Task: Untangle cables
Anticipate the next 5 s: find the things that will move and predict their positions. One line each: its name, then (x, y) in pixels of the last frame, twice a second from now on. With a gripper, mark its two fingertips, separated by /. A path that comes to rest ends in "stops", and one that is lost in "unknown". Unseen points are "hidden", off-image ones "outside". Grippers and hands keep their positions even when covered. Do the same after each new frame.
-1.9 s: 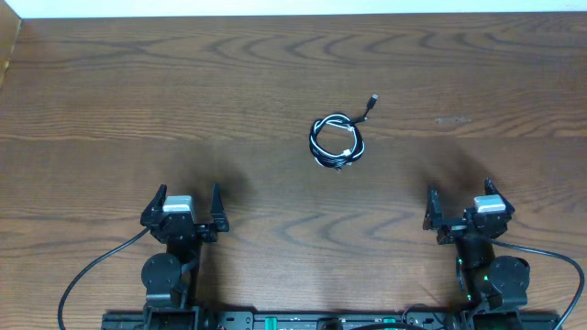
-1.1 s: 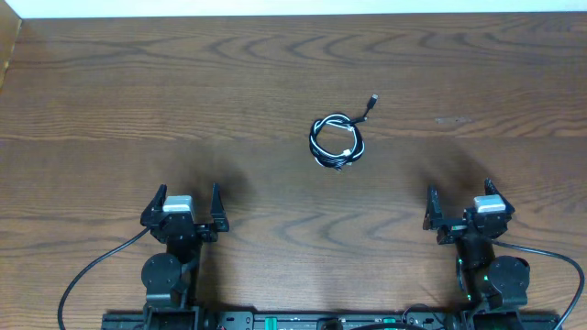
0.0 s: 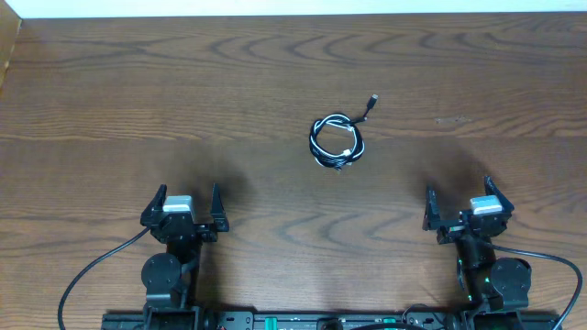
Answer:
black cable: (338, 140) (338, 140) (338, 140) (338, 140) (338, 140) (338, 140) (338, 140) (340, 138) (349, 125) (347, 118) (349, 110)
white cable: (336, 140) (336, 140) (336, 140) (336, 140) (336, 140) (336, 140) (336, 140) (338, 139) (349, 126) (347, 118) (350, 110)
robot's left gripper: (167, 187)/(216, 186) (165, 181)/(216, 183) (180, 144)/(230, 153) (247, 111)/(288, 122) (290, 116)/(317, 120) (301, 121)/(317, 121) (302, 124)/(316, 123) (314, 130)/(317, 129) (330, 109)/(332, 109) (323, 96)/(325, 95) (327, 92)/(329, 91)
robot's right gripper: (428, 186)/(480, 178) (423, 183)/(475, 172) (408, 136)/(456, 117) (400, 106)/(441, 92) (401, 97)/(430, 87) (392, 109)/(416, 100) (390, 117)/(415, 109) (390, 118)/(416, 111) (368, 101)/(390, 100) (341, 94)/(352, 98) (328, 101)/(338, 106)

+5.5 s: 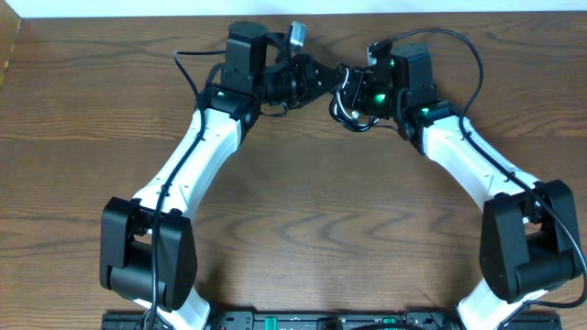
black cable: (352, 103) (343, 97) (348, 95) (361, 99) (360, 119) (363, 129) (375, 128) (387, 122) (401, 113) (407, 110) (416, 111)
white cable: (353, 102) (346, 102) (358, 96) (377, 92) (373, 115) (375, 124) (388, 123) (399, 122) (408, 120) (414, 120) (422, 120)
robot's left gripper: (342, 78)/(343, 77) (310, 89)/(311, 88) (281, 103)/(282, 102) (284, 109)/(285, 109) (277, 127)/(279, 127) (259, 138)/(261, 137) (233, 134)/(254, 133) (307, 94)/(332, 94) (370, 131)/(386, 126) (379, 118)/(391, 115) (391, 127)/(401, 130)
robot's right gripper: (331, 87)/(336, 90) (339, 87)/(339, 87) (348, 94)/(348, 94) (382, 93)/(382, 93) (387, 117)/(387, 117) (403, 129)/(403, 129) (404, 124)/(422, 126) (427, 93)/(451, 101) (448, 98)/(470, 109) stops

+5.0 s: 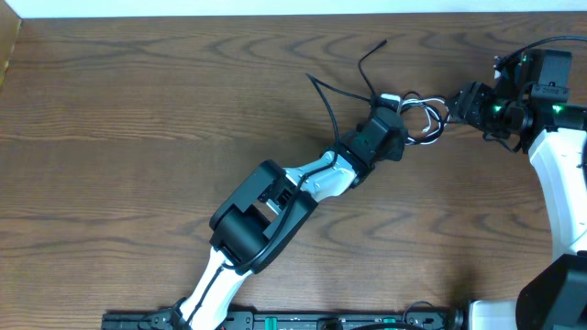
black cable: (415, 110) (418, 123) (401, 141) (401, 141) (401, 142) (394, 144) (357, 124) (345, 102) (348, 93) (354, 89) (355, 103)
white cable: (422, 120) (418, 128) (400, 144) (400, 144) (400, 145) (393, 146) (350, 121) (341, 100) (343, 90) (347, 83) (349, 100)
robot's left gripper: (391, 127)/(401, 130) (389, 133)/(390, 134) (352, 107)/(354, 107) (357, 140)/(368, 137) (368, 157)/(377, 155) (364, 138)/(365, 138) (349, 100)/(350, 100) (345, 78)/(346, 78) (350, 61)/(350, 61) (352, 43)/(352, 42) (309, 24)/(310, 23)
robot's right gripper: (448, 100)/(470, 111) (447, 102)/(469, 113) (408, 100)/(429, 106) (421, 104)/(445, 112) (422, 104)/(447, 112) (416, 104)/(441, 111) (377, 101)/(398, 103) (365, 103)/(379, 105) (357, 99)/(369, 102) (347, 94)/(358, 98) (397, 132)/(398, 132)

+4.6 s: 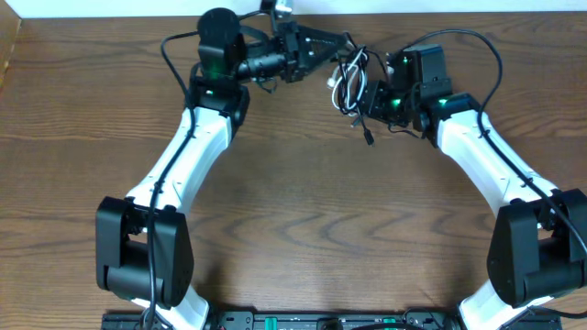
black cable: (356, 88) (355, 109) (355, 117) (355, 117) (360, 124) (356, 124) (347, 113) (354, 116) stops
white cable: (349, 82) (349, 107) (350, 117) (351, 117) (355, 123) (352, 124) (344, 114) (351, 116) (355, 112) (356, 109) (356, 108)
robot's left gripper: (341, 39)/(341, 38) (311, 38)/(312, 38) (320, 94)/(334, 90) (312, 113)/(329, 109) (328, 119)/(330, 119) (339, 91)/(340, 91) (343, 82)/(344, 82) (353, 89)/(354, 89) (355, 90)/(356, 90) (326, 84)/(327, 83) (315, 96)/(316, 96)
robot's right gripper: (357, 101)/(368, 106) (400, 134)/(400, 134) (403, 128)/(414, 132) (400, 127)/(414, 131) (400, 129)/(414, 133) (373, 120)/(385, 121) (355, 106)/(369, 104) (359, 104)/(378, 103) (359, 109)/(361, 109) (383, 123)/(384, 123) (385, 107)/(385, 107)

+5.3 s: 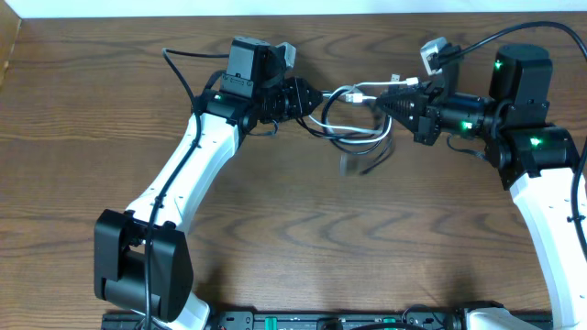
black cable: (356, 127) (362, 162) (366, 153) (366, 153) (366, 142) (361, 144) stops
white cable: (359, 110) (365, 147) (363, 138) (364, 136) (344, 123) (337, 137) (337, 154) (342, 161) stops
robot's left gripper: (309, 100)/(323, 97) (310, 104)/(335, 100) (346, 89)/(365, 99) (367, 92)/(383, 106) (314, 48)/(316, 48) (288, 65)/(290, 65) (313, 105)/(315, 105) (288, 116)/(326, 112) (302, 146)/(326, 146) (310, 163)/(329, 167) (320, 153)/(337, 160)
robot's right gripper: (378, 102)/(378, 101) (385, 94)/(385, 93) (393, 92)/(394, 92) (393, 92)/(394, 92) (409, 104)/(409, 104) (402, 118)/(403, 118) stops

